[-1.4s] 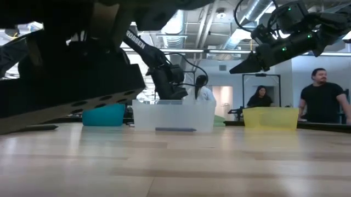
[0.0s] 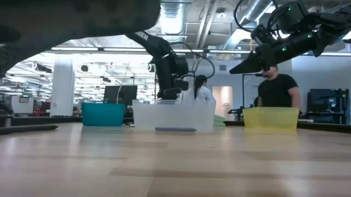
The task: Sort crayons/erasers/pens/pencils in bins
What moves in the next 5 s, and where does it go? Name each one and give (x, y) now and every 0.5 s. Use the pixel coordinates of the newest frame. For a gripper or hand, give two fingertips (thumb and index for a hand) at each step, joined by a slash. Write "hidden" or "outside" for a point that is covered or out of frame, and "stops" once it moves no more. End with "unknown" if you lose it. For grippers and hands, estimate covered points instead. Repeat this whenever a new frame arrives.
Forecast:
hand on the right: outside outside outside outside outside (350, 171)/(330, 189) (350, 173)/(333, 191) (350, 166)/(330, 184) (350, 143)/(318, 166) (350, 145)/(325, 169) outside
robot's left gripper: (171, 114)/(172, 115) (165, 116)/(165, 116) (156, 92)/(156, 92) (141, 85)/(141, 85) (141, 82)/(141, 82) stops
robot's right gripper: (230, 71)/(230, 71) (231, 75)/(231, 75) (210, 83)/(210, 83) (191, 98)/(191, 98) (181, 114)/(181, 114) (178, 117)/(178, 117) (180, 116)/(180, 116) (176, 117)/(176, 117) (177, 112)/(177, 112) (181, 119)/(181, 119) (187, 118)/(187, 118)

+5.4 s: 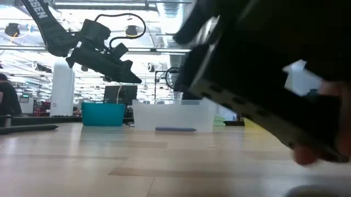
hand on the right: (346, 149)/(303, 159) (320, 168)/(279, 181) (306, 178)/(266, 193) outside outside (337, 16)/(339, 90) outside outside outside outside outside
robot's right gripper: (181, 117)/(180, 117) (184, 122)/(178, 120) (194, 127)/(190, 127) (199, 129)/(195, 128) (197, 128)/(195, 128) (194, 121)/(193, 121) (195, 105)/(195, 105) (213, 89)/(213, 89) (238, 88)/(238, 89) (267, 106)/(268, 106) (267, 117)/(268, 117)

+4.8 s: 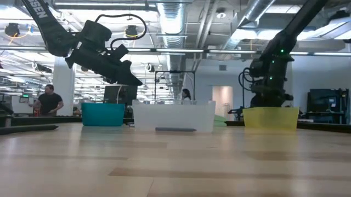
robot's left gripper: (142, 84)/(142, 84) (142, 84)/(142, 84) (148, 83)/(148, 83) (147, 80)/(147, 80) (146, 100)/(146, 100) (136, 115)/(140, 116) (132, 117)/(137, 118) (130, 119)/(135, 120) (131, 120)/(136, 121) (130, 123)/(134, 124) (132, 124)/(133, 124)
robot's right gripper: (268, 117)/(269, 117) (269, 117)/(271, 118) (267, 107)/(267, 107) (242, 87)/(242, 87) (233, 74)/(233, 74) stops

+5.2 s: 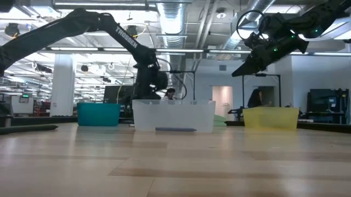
robot's left gripper: (135, 121)/(135, 121) (152, 100)/(152, 100) (169, 89)/(169, 89) (179, 99)/(179, 99) (179, 111)/(179, 112) (171, 99)/(170, 99) (180, 64)/(180, 64) (170, 49)/(170, 49) (168, 47)/(168, 47) (167, 54)/(167, 54) (166, 50)/(166, 50)
robot's right gripper: (232, 74)/(232, 74) (232, 74)/(232, 74) (233, 74)/(233, 74) (234, 76)/(234, 76) (232, 74)/(232, 74) (235, 73)/(235, 73) (255, 71)/(255, 71) (313, 87)/(310, 87) outside outside outside

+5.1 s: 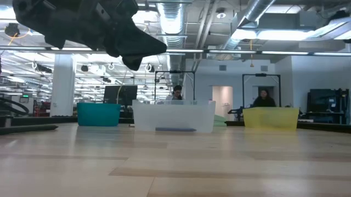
orange pencil: hidden hidden (349, 154) (319, 115) (281, 80) (234, 51) (186, 23) stops
robot's left gripper: (166, 48)/(166, 48) (153, 61)/(153, 61) (128, 42)/(128, 42) (131, 38)/(131, 38) (142, 46)/(142, 46) (146, 25)/(145, 24) (166, 3)/outside outside outside outside outside
robot's right gripper: outside outside outside outside (296, 69)/(294, 70) (203, 51)/(203, 53) (184, 19)/(185, 21) (184, 16)/(184, 17) stops

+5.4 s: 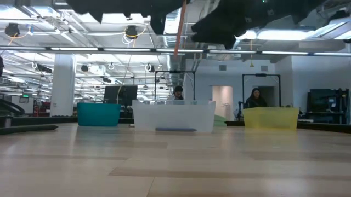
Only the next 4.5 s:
orange pencil: (182, 24) (117, 19) (52, 14) hidden hidden hidden hidden hidden hidden hidden
robot's left gripper: outside (162, 0)/outside (82, 20)/(81, 19) outside outside outside outside outside outside outside
robot's right gripper: (191, 31)/(192, 40) (216, 70)/(216, 70) (218, 64)/(218, 64) (212, 34)/(212, 34) (218, 20)/(218, 20) (215, 21)/(215, 21) (207, 13)/(207, 13) (207, 17)/(207, 17) (208, 26)/(208, 26) (209, 26)/(209, 26)

